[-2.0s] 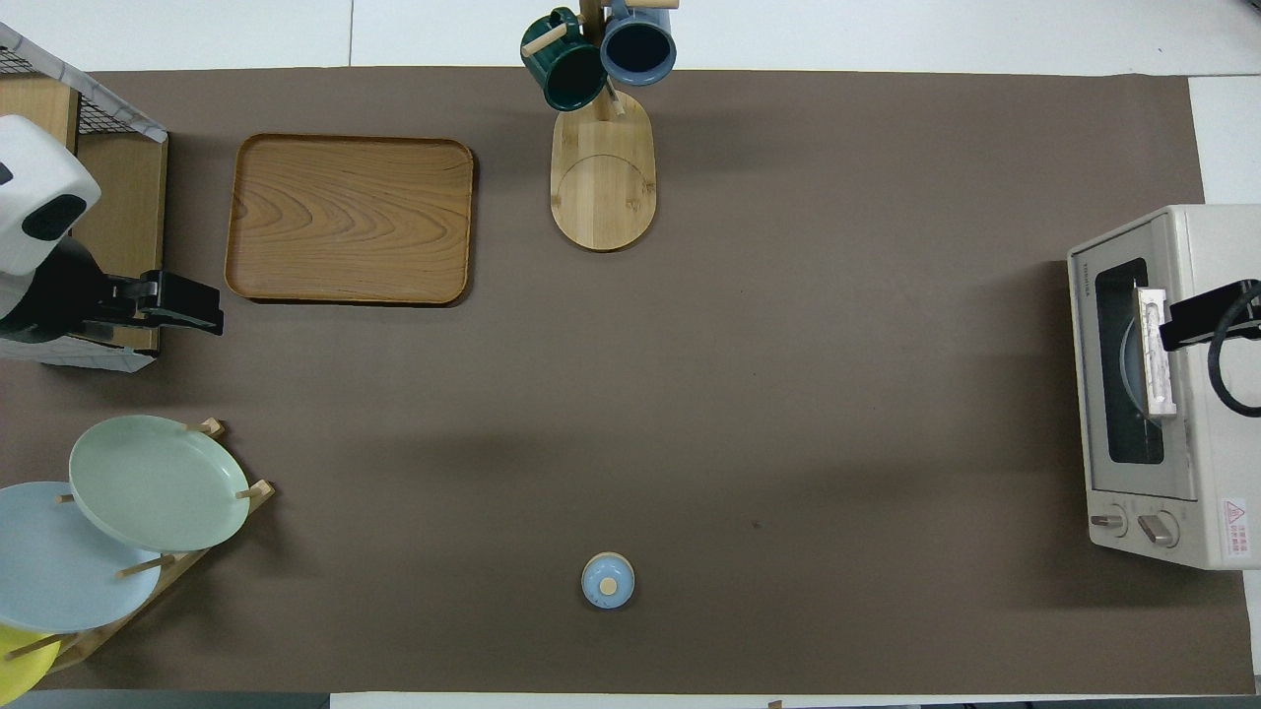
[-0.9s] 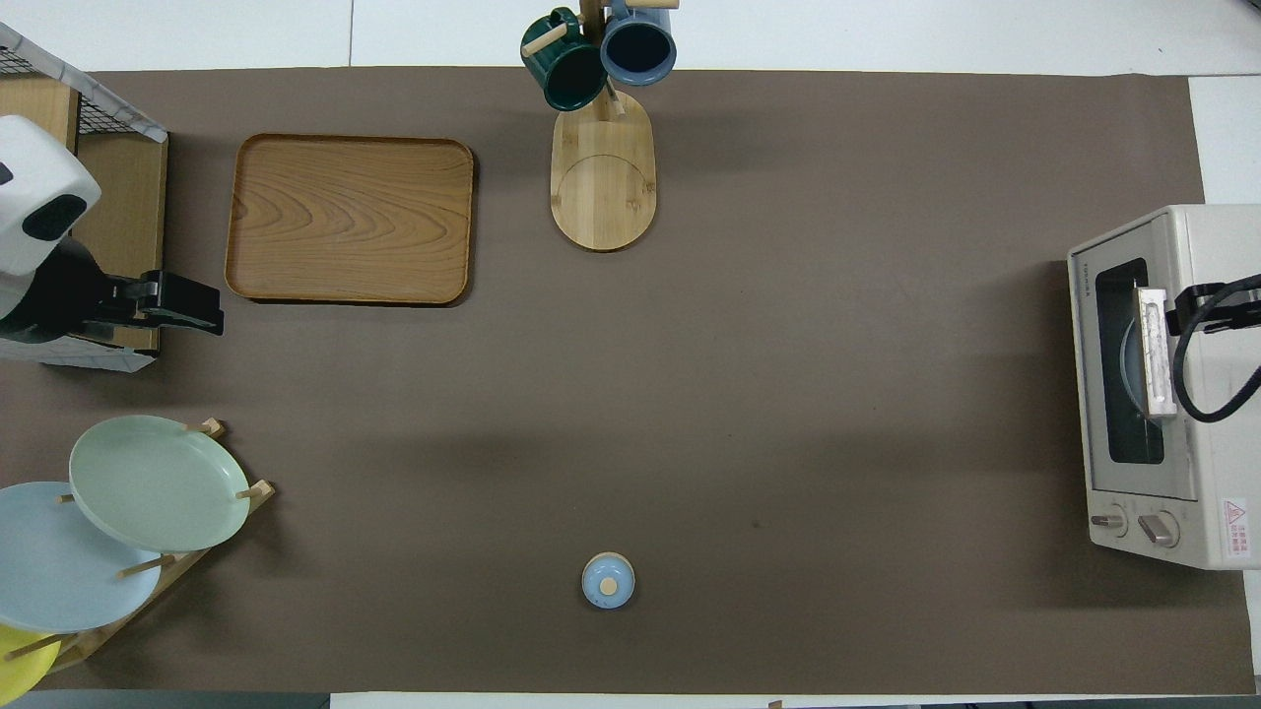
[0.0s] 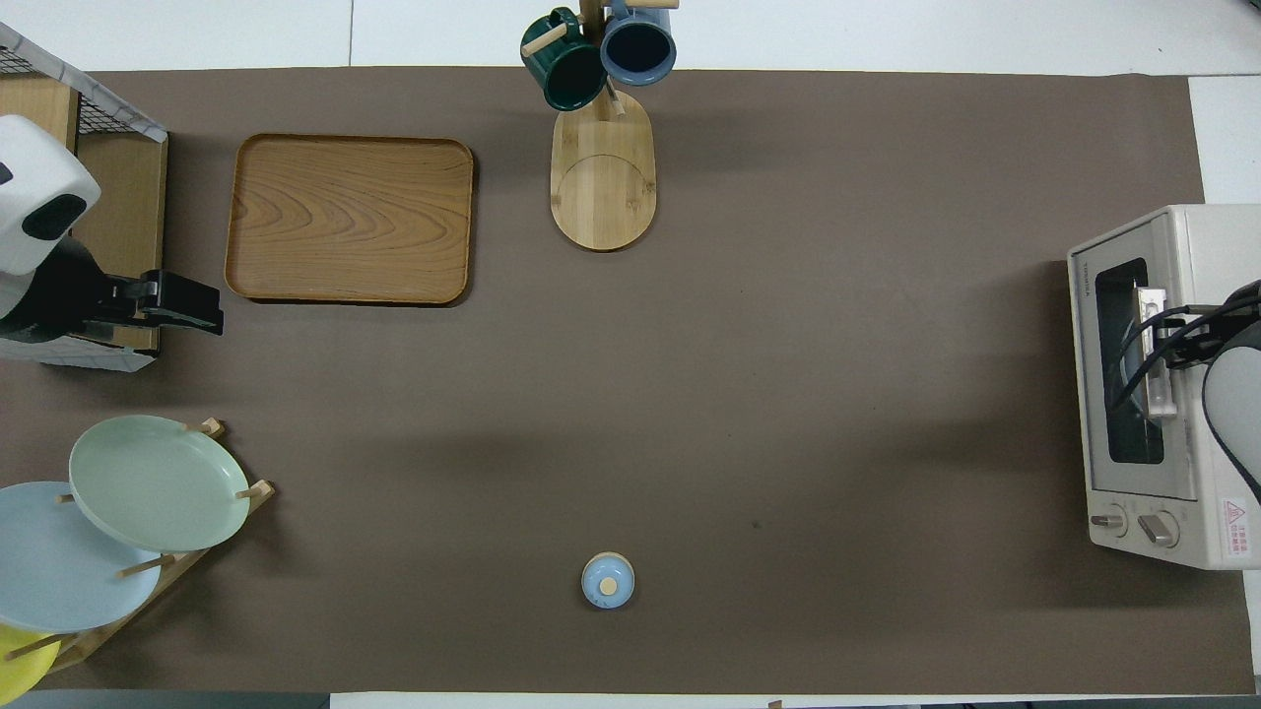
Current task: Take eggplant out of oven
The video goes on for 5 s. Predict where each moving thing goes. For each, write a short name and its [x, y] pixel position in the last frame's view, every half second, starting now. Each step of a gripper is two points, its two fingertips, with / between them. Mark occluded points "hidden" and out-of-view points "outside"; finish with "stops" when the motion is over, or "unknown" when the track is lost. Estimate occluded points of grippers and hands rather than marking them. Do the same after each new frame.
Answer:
toaster oven door: [1133, 358] [1126, 358] [1067, 360] [1034, 367] [1022, 370] stops
light blue plate: [1188, 364] hidden hidden hidden hidden hidden [1115, 356] [1112, 356] [1105, 354] hidden [710, 369]
robot's right gripper: [1174, 358]/[1173, 358] [1150, 358]/[1150, 358] [1030, 357]/[1030, 357] [951, 360]/[950, 360] [941, 357]/[941, 357] [978, 351]/[954, 348] [1075, 361]/[1008, 355] [1047, 362]/[1013, 359] [1028, 365]/[1023, 366] [858, 354]/[855, 355] [620, 363]/[618, 363]

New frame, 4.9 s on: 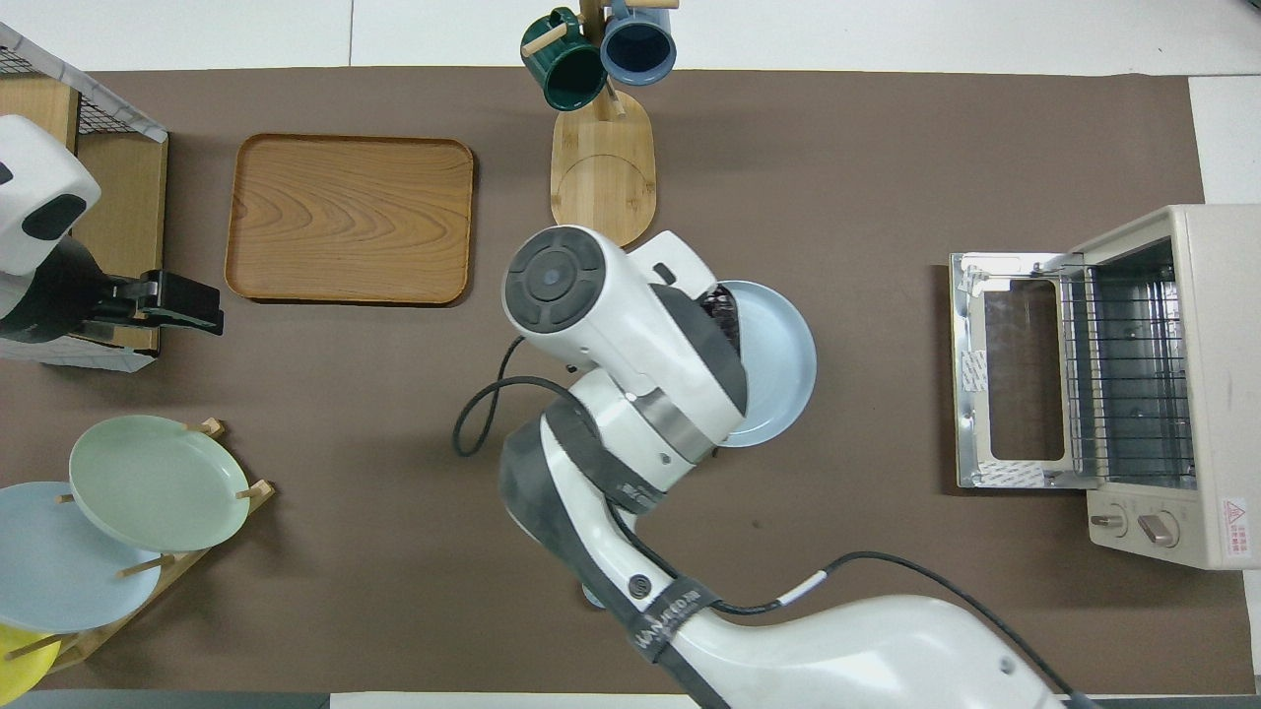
toaster oven door: [1021, 370] [1021, 370] [1021, 370] [1021, 370] [1021, 370] [1021, 370] [1021, 370] [1021, 370] [1024, 369] [1083, 358] [1131, 358]
light blue plate: [735, 364] [630, 382] [620, 379] stops
purple eggplant: [723, 360] [625, 380] hidden hidden [609, 378] stops
robot's left gripper: [207, 319]/[101, 325] [206, 319]/[101, 325] [207, 319]/[101, 325] [206, 319]/[100, 325] [225, 317]/[121, 321] [417, 333]/[322, 335] [593, 371]/[511, 372] [633, 388]/[558, 388] [655, 387]/[584, 390] [652, 371]/[586, 377] [637, 363]/[583, 369]
robot's right gripper: [660, 360]/[658, 360] [561, 374]/[559, 374] [563, 362]/[540, 357] [772, 316]/[747, 312] [865, 367]/[862, 366] [910, 374]/[909, 374] [938, 376]/[938, 376] [949, 375]/[948, 375] [965, 373]/[965, 373] [1074, 371]/[1073, 371] [1178, 392]/[1177, 392]

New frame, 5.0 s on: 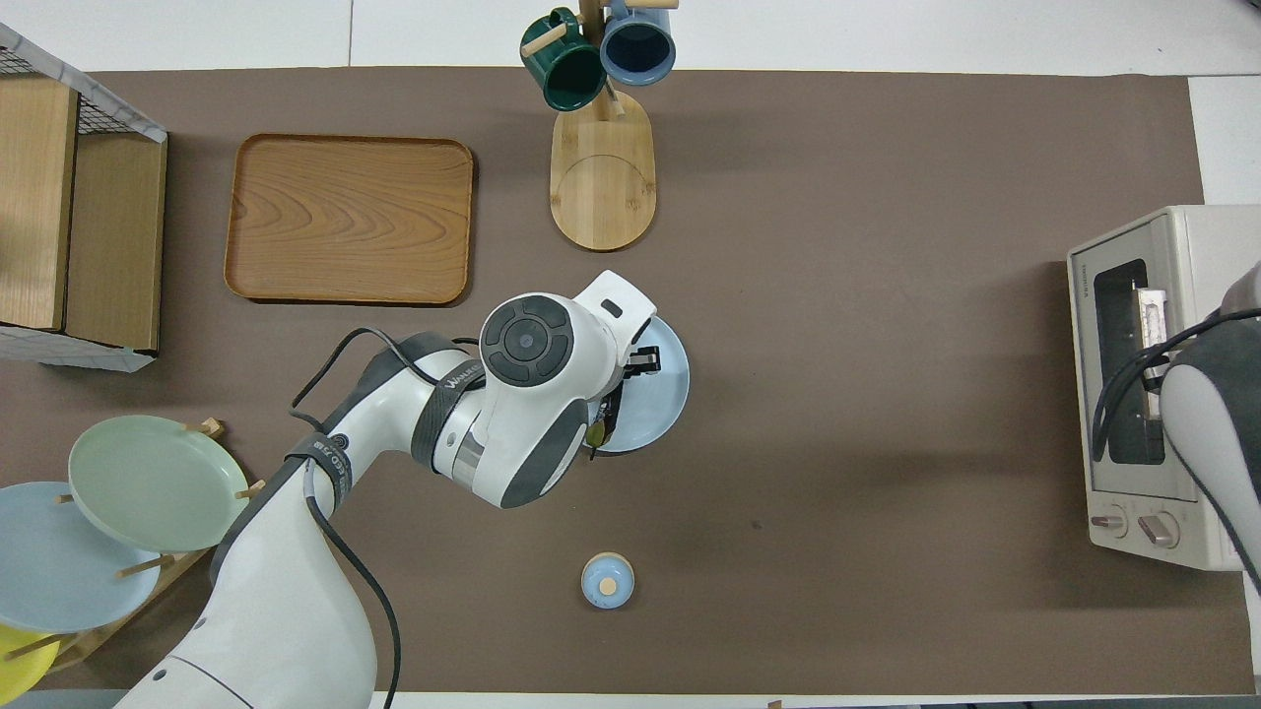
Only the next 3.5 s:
purple eggplant: [609, 378] [609, 378] [523, 306] [386, 241] [342, 209] [354, 212] stops
robot's left gripper: [636, 363]/[584, 369] [623, 366]/[601, 369] [566, 303]/[541, 308] [380, 218]/[356, 224] [353, 185]/[331, 190] [358, 185]/[330, 189] [333, 174]/[260, 186] [245, 204]/[153, 219]
robot's right gripper: [1178, 392]/[1177, 392] [1227, 371]/[1202, 373] outside/[1161, 364] [1244, 339]/[1132, 346] [1240, 338]/[1127, 344] [1243, 336]/[1129, 341] outside/[1153, 339] outside/[1157, 338]

